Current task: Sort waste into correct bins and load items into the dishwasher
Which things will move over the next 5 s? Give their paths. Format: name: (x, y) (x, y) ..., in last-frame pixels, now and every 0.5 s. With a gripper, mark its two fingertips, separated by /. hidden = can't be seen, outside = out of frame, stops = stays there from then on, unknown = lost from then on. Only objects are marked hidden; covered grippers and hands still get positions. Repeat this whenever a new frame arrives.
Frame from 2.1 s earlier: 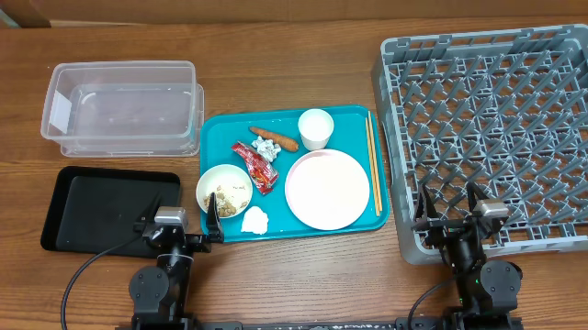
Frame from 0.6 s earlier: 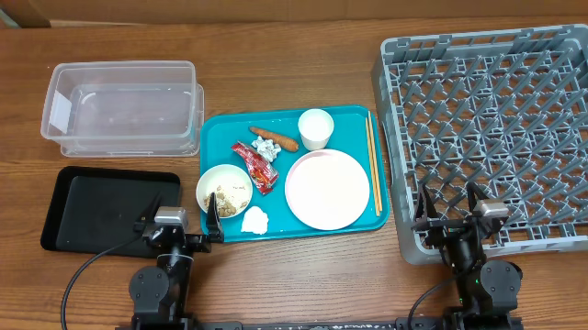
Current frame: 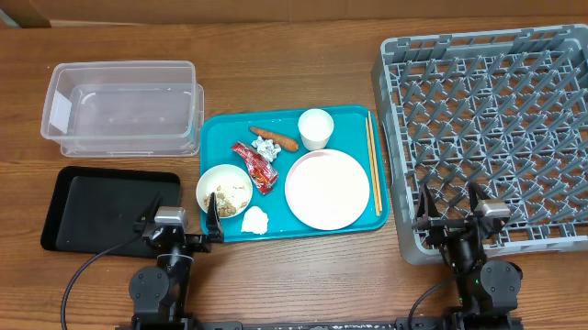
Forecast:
white cup: (315, 128) (315, 128) (315, 128) (315, 128) (315, 128) (316, 129) (319, 129) (321, 123) (325, 92) (345, 90) (374, 100)
robot's left gripper: (163, 193)/(212, 195) (162, 193)/(212, 194) (152, 177)/(205, 176) (166, 177)/(216, 176) (174, 171)/(221, 167) (191, 121)/(236, 119) (270, 89)/(310, 94) (308, 124)/(308, 124) (309, 78)/(309, 78) (340, 93)/(340, 93) (369, 98)/(369, 98)
robot's right gripper: (423, 186)/(470, 184) (428, 184)/(475, 183) (441, 150)/(494, 152) (417, 122)/(465, 126) (335, 112)/(372, 103) (341, 123)/(380, 119) (457, 118)/(506, 137) (468, 120)/(515, 143) (449, 89)/(493, 101) (389, 118)/(396, 92) (375, 126)/(379, 99)

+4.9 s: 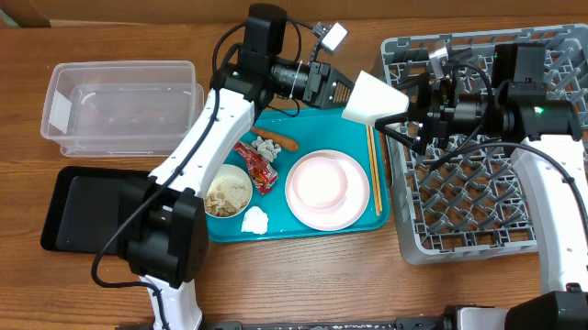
white cup: (374, 100) (375, 100) (412, 96) (525, 130) (575, 172) (567, 182) (561, 188) stops
small pink bowl: (319, 182) (319, 182) (319, 182) (319, 182) (319, 182) (319, 182) (319, 182) (319, 182) (319, 182) (326, 185) (368, 107)
robot's left gripper: (369, 98)/(369, 98) (369, 99)/(370, 98) (328, 110)/(353, 103) (221, 90)/(266, 86) (200, 88)/(250, 84) (200, 89)/(250, 85) (250, 119)/(296, 122) (264, 154)/(306, 159) (193, 136)/(240, 128) (180, 136)/(227, 125) (180, 135)/(227, 125)
robot's right gripper: (376, 127)/(379, 98) (375, 123)/(378, 104) (396, 110)/(415, 106) (551, 132)/(574, 157) (570, 172)/(586, 200) (555, 162)/(581, 205) (476, 110)/(515, 133) (392, 126)/(433, 130) (343, 166)/(370, 163) (351, 192)/(357, 192) (387, 114)/(387, 114)

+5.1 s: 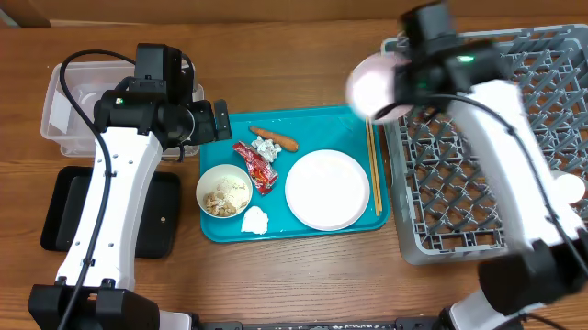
small pink bowl: (379, 88) hidden hidden hidden (533, 89) stops
robot's right gripper: (428, 85)/(429, 85) outside outside (528, 113)/(548, 118) (492, 86)/(535, 102) (375, 143)/(414, 137) (350, 194)/(381, 191) (345, 207)/(374, 209) (349, 209)/(376, 212) (358, 206)/(367, 207) (361, 203)/(361, 203)

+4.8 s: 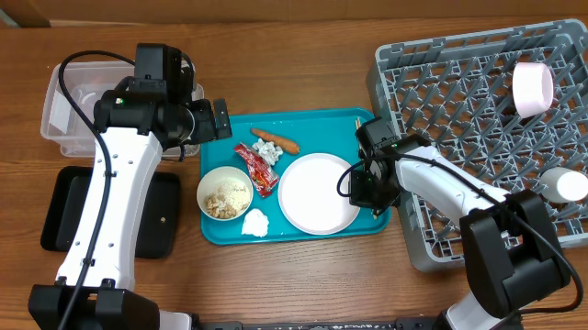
pale pink plate: (319, 193) (326, 159) (466, 66) (526, 34) (493, 56) (484, 69) stops
wooden chopstick: (366, 171) (366, 171) (366, 171) (366, 171) (366, 171) (366, 171) (366, 171) (365, 171) (361, 171) (353, 173) (353, 174)
robot's right gripper: (360, 204)/(360, 204) (371, 156)/(371, 156) (508, 44)/(508, 44) (550, 69)/(551, 69) (509, 85)/(511, 86) (431, 95)/(482, 95) (362, 138)/(402, 132) (346, 178)/(370, 174) (347, 193)/(371, 190) (358, 192)/(358, 192) (360, 168)/(360, 168)

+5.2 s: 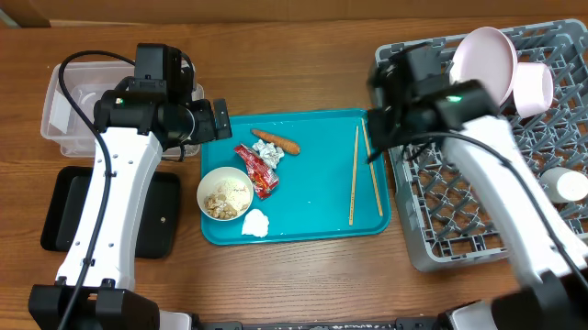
wooden chopstick: (354, 175) (354, 175) (353, 175) (354, 174) (396, 146) (414, 148) hidden hidden hidden hidden hidden
wooden chopstick: (372, 168) (372, 168) (372, 168) (372, 168) (372, 168) (372, 168) (372, 168) (372, 168) (373, 168) (368, 169) (358, 170)
robot's right gripper: (376, 131)/(377, 130) (343, 171)/(360, 170) (345, 183)/(362, 184) (356, 187)/(356, 187) (402, 134)/(402, 134) (420, 160)/(422, 159) (410, 162)/(428, 160) (352, 151)/(375, 146) (352, 176)/(373, 172) (357, 181)/(375, 178) (360, 172)/(382, 168)

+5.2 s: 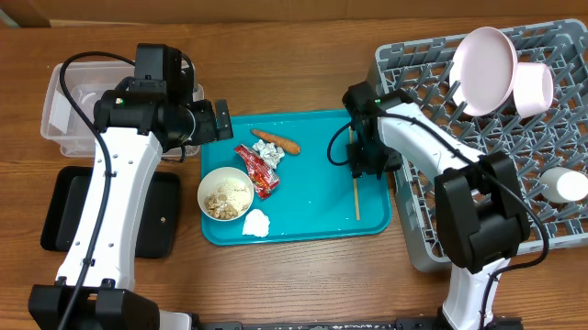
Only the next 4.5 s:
wooden chopstick: (354, 171) (345, 171) (335, 171) (334, 171) (339, 166) (344, 161) (390, 146) (424, 136) hidden hidden
robot's left gripper: (183, 136)/(229, 124) (183, 136)/(229, 124) (183, 136)/(229, 124) (183, 136)/(229, 124) (183, 136)/(229, 124) (183, 136)/(229, 124) (185, 136)/(231, 124) (191, 137)/(235, 124) (209, 135)/(253, 125) (258, 159)/(300, 157)
robot's right gripper: (360, 174)/(382, 170) (344, 188)/(365, 184) (337, 191)/(359, 188) (322, 186)/(347, 180) (335, 186)/(339, 185) (344, 181)/(344, 181) (413, 134)/(415, 133) (417, 166)/(426, 165) (400, 136)/(433, 134) (397, 130)/(432, 128)

